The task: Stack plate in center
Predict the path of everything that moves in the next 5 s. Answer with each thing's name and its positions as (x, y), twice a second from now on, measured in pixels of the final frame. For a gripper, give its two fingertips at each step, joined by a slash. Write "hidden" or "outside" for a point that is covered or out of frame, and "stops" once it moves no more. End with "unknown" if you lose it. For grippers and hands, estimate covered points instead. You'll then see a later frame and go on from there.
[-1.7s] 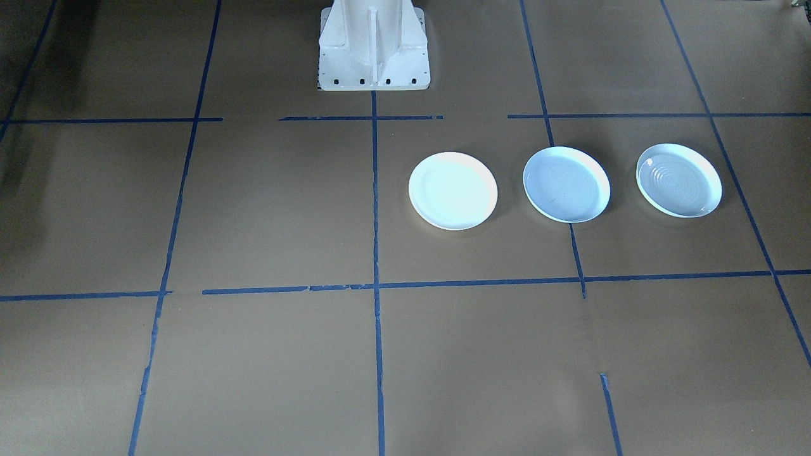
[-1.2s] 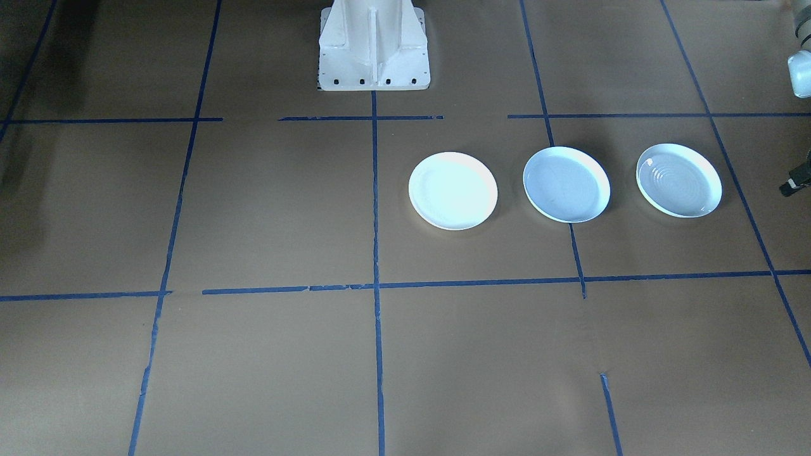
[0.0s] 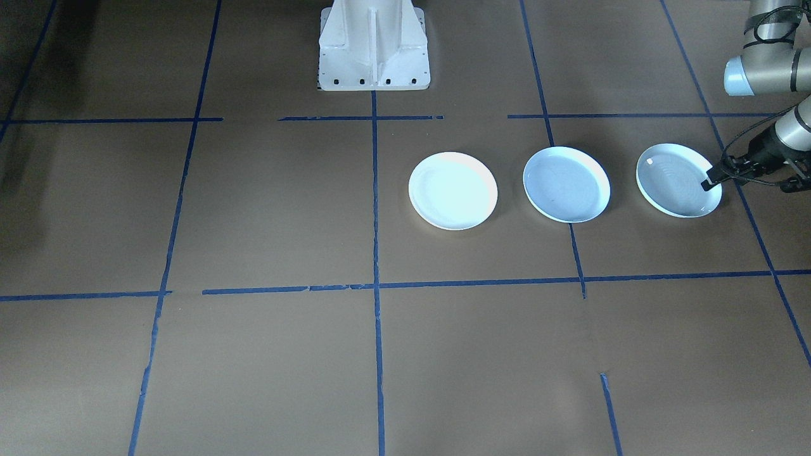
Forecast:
light blue plate: (679, 180) (679, 180) (679, 180) (680, 180) (675, 182) (671, 182) (669, 179) (686, 170) (679, 167) (640, 173) (601, 179)
robot gripper: (703, 185)/(715, 189) (698, 186)/(709, 188) (693, 186)/(704, 188) (695, 185)/(702, 186) (698, 181)/(703, 183) (700, 175)/(704, 179) (702, 171)/(706, 174) (720, 161)/(724, 165) (713, 157)/(717, 161) (673, 160)/(677, 164) (633, 163)/(637, 167)

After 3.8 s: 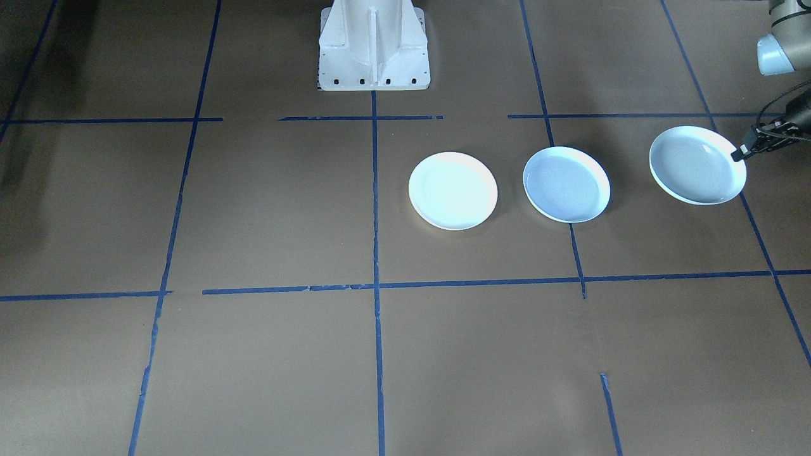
light blue plate: (697, 165) (658, 171) (619, 177) (581, 182) (577, 183) (572, 183) stops
robot gripper: (732, 156)/(736, 160) (692, 159)/(696, 163) (652, 162)/(656, 166) (612, 165)/(616, 168) (580, 166)/(585, 169) (549, 166)/(555, 170) (517, 168)/(525, 172) (493, 177)/(501, 180) (474, 184)/(482, 186) (479, 180)/(485, 182) (494, 170)/(498, 173)

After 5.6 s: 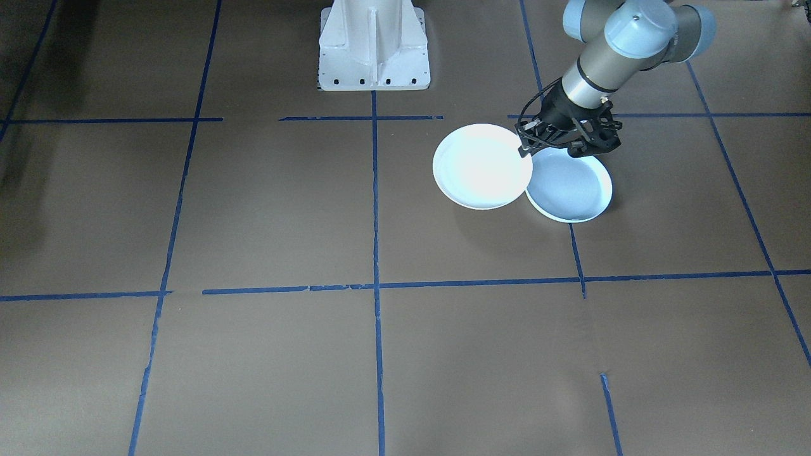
white plate: (483, 166) (532, 165) (581, 164) (578, 175) (573, 180) (570, 181) stops
robot gripper: (521, 151)/(525, 155) (570, 151)/(574, 155) (619, 151)/(622, 155) (620, 152)/(637, 154) outside outside outside outside outside outside outside

